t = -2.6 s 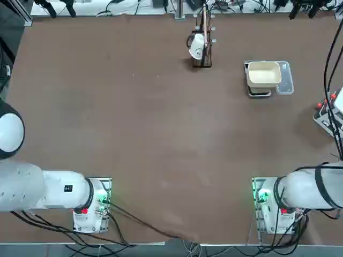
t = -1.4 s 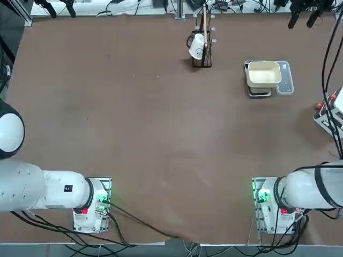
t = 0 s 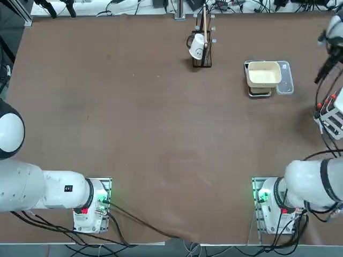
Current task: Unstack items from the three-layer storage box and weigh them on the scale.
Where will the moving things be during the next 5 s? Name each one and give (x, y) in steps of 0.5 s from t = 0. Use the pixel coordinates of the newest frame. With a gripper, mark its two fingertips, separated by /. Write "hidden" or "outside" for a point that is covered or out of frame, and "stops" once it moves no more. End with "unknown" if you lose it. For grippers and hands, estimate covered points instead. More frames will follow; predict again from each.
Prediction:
clear drawer with red knob: (341, 101) (341, 101) (341, 101) (341, 101) (341, 101) (341, 101) (341, 101) (341, 101) (338, 99) (330, 92) (327, 89)
right gripper: (316, 82)/(323, 79) (323, 90)/(330, 86) (327, 95)/(334, 91) (327, 100)/(335, 95) (328, 101)/(334, 96) (329, 100)/(333, 96) (329, 100)/(333, 96) (329, 99)/(333, 96) (326, 96)/(330, 93) (314, 88)/(318, 85) (308, 85)/(316, 81)

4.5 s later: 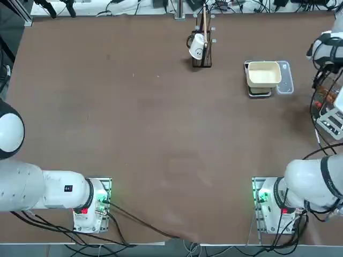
clear drawer with red knob: (330, 92) (327, 89) stops
brown ginger-like piece: (327, 94) (325, 92) (323, 90) (323, 91) (323, 91) (323, 91) (323, 91) (324, 91) (326, 89) (324, 77) (302, 71)
right gripper: (314, 88)/(318, 85) (308, 85)/(316, 81) (302, 81)/(314, 77) (310, 76)/(318, 71) (321, 81)/(327, 76) (322, 87)/(329, 83) (318, 91)/(326, 86) (317, 92)/(325, 87) (319, 90)/(325, 86) (317, 76)/(322, 73) (296, 69)/(302, 67)

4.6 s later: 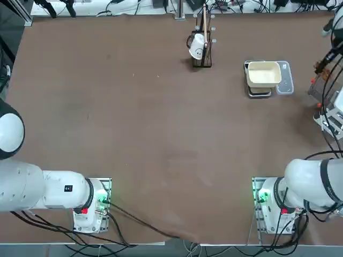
clear drawer with red knob: (325, 88) (325, 88) (325, 88) (325, 88) (325, 88) (325, 88) (326, 89) (329, 92) (337, 98) (340, 101) (341, 101)
brown ginger-like piece: (323, 73) (295, 70) (277, 70) (269, 73) (265, 75) stops
right gripper: (316, 72)/(322, 69) (289, 68)/(295, 66) (271, 67)/(278, 65) (266, 65)/(276, 64) (275, 66)/(285, 65) (295, 76)/(299, 72) (305, 85)/(309, 83) (312, 89)/(314, 87) (321, 97)/(324, 94) (325, 101)/(327, 99) (326, 103)/(328, 100)

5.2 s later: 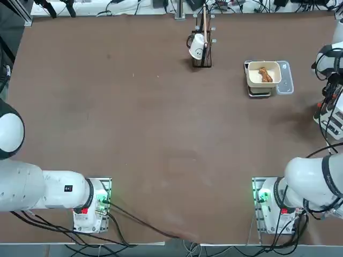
clear drawer with red knob: (336, 106) (336, 106) (336, 106) (336, 106) (336, 106) (336, 106) (336, 106) (336, 106) (334, 105) (330, 101) (325, 97)
right gripper: (326, 103)/(329, 101) (313, 97)/(316, 95) (307, 93)/(310, 90) (319, 100)/(323, 97) (322, 103)/(327, 99) (321, 105)/(326, 101) (323, 104)/(326, 101) (323, 104)/(326, 101) (321, 103)/(325, 100) (316, 98)/(320, 95) (311, 93)/(314, 90)

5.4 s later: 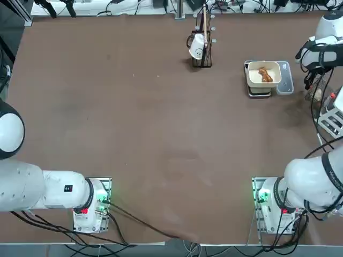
white garlic bulb: (317, 95) (315, 93) (315, 93) (315, 93) (315, 93) (315, 93) (315, 93) (315, 93) (315, 92) (317, 91) (319, 86)
right gripper: (307, 89)/(310, 87) (304, 87)/(310, 84) (308, 89)/(315, 85) (315, 92)/(321, 88) (316, 94)/(322, 89) (313, 95)/(321, 90) (311, 96)/(319, 90) (309, 97)/(319, 91) (308, 97)/(318, 91) (311, 94)/(319, 89) (314, 89)/(321, 84)

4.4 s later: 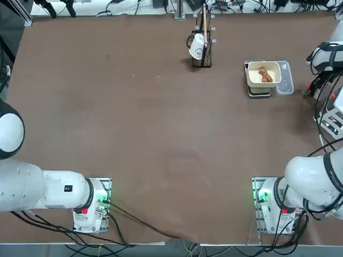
clear drawer with red knob: (319, 93) (319, 93) (319, 93) (319, 93) (319, 93) (319, 93) (320, 93) (320, 93) (321, 94) (325, 97) (332, 103)
white garlic bulb: (316, 92) (318, 88) (315, 81) (295, 71) (279, 67) (273, 71) stops
right gripper: (311, 96)/(319, 90) (313, 90)/(321, 85) (310, 83)/(317, 78) (291, 71)/(298, 67) (275, 66)/(284, 63) (272, 65)/(282, 63) (279, 67)/(289, 65) (289, 78)/(297, 75) (299, 88)/(304, 85) (308, 96)/(312, 94) (316, 102)/(319, 100)

